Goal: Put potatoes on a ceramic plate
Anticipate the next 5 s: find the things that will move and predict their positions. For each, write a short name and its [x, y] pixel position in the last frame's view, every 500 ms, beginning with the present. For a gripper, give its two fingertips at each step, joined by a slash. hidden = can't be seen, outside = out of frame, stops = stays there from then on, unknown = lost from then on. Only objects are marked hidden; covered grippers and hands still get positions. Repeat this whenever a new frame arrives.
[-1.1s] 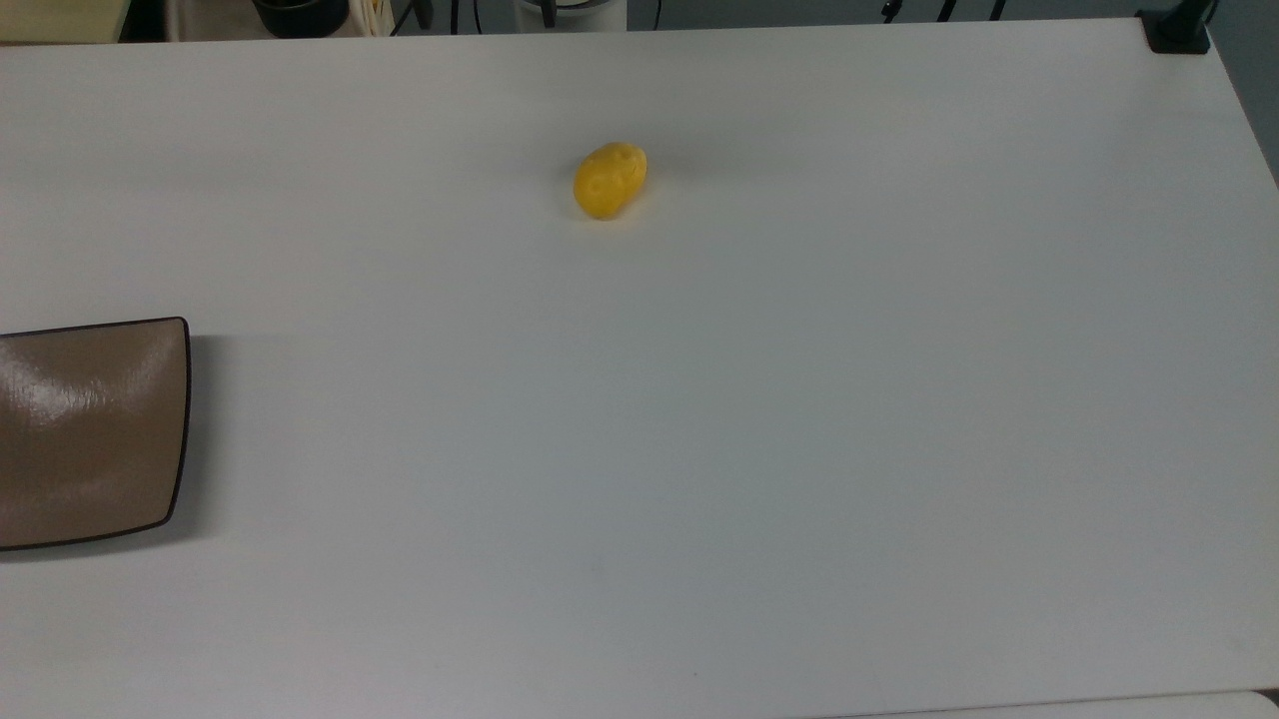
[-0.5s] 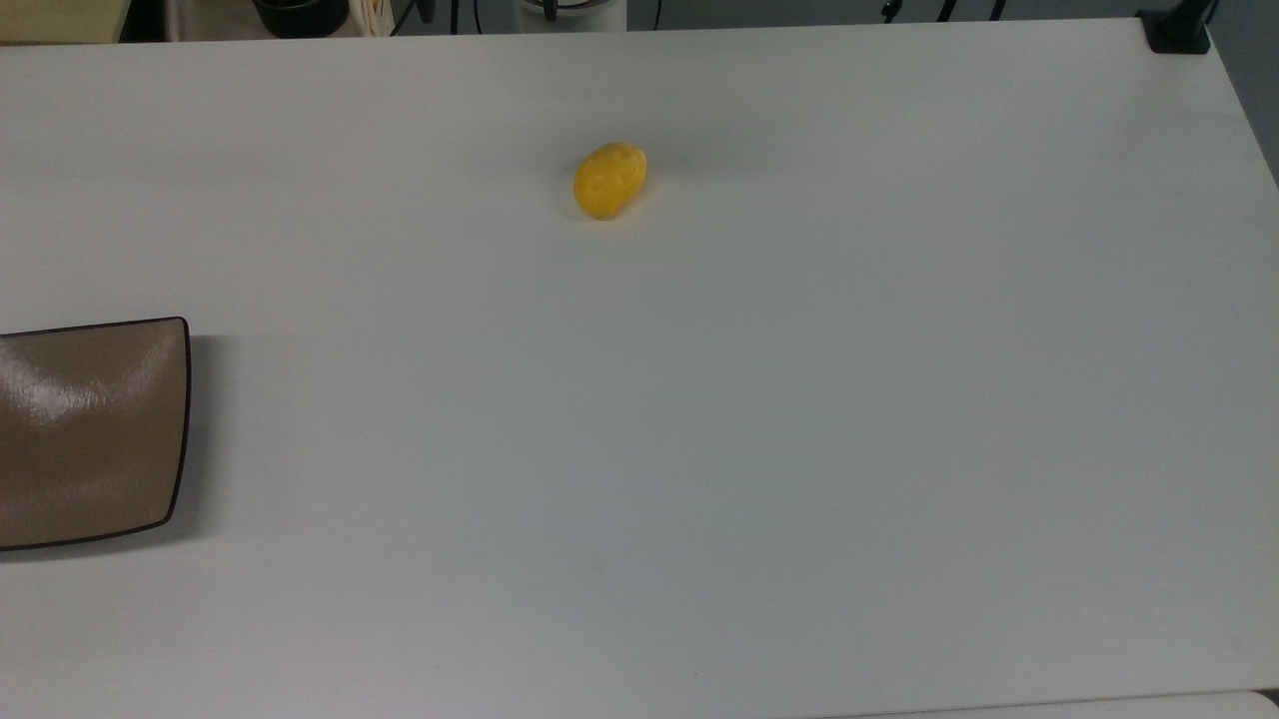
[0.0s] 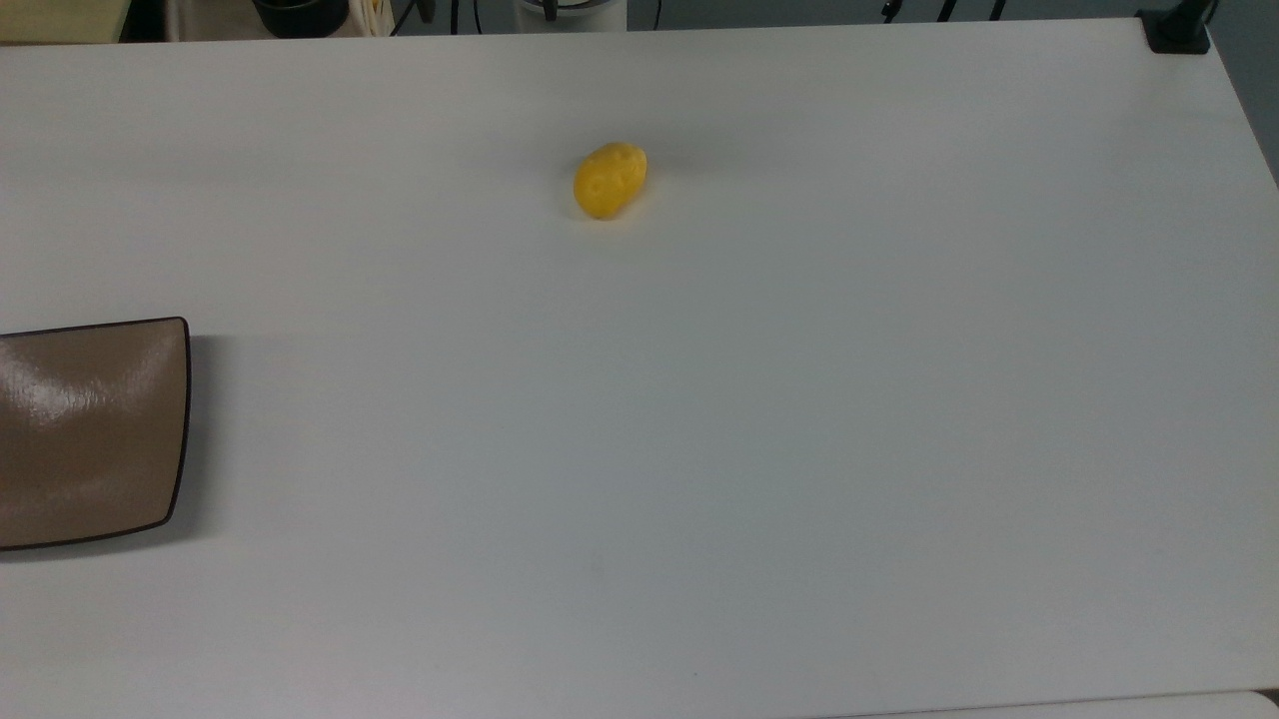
gripper: [432, 16]/[544, 14] [434, 14]/[546, 12] [448, 7]/[558, 4] [506, 13]/[610, 4] [530, 19]/[626, 14] [547, 60]/[635, 66] [545, 114]/[626, 130] [558, 160]/[636, 177] [588, 175]/[664, 190] [593, 181]/[655, 192] [575, 182]/[638, 193]

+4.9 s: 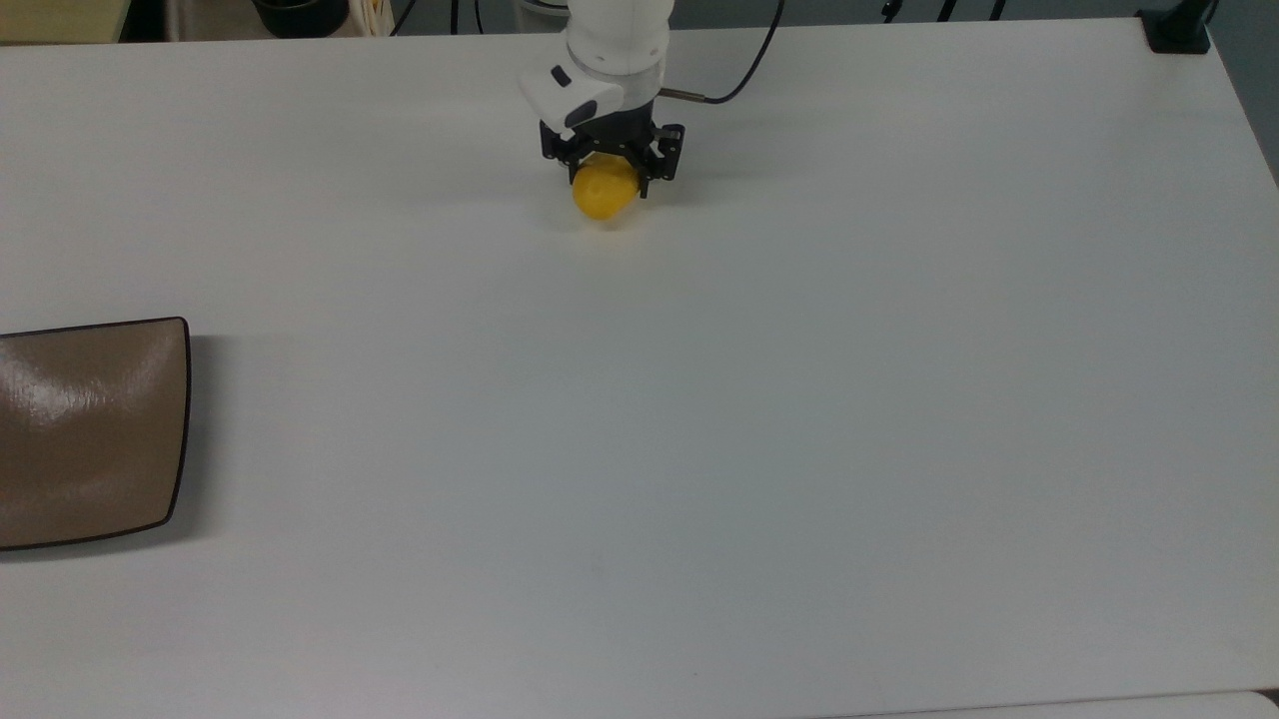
yellow potato: [608, 184] [501, 152] [366, 126] [228, 169] [101, 278] [56, 369] [60, 410] [55, 434] [68, 423] stops
gripper: [581, 183]/[644, 194] [476, 158]/[548, 166] [324, 128]/[405, 119] [193, 180]/[277, 162] [55, 290]/[149, 284] [5, 380]/[99, 381] [9, 420]/[99, 422] [3, 424]/[115, 427] outside/[77, 380] [95, 120]/[218, 127] outside

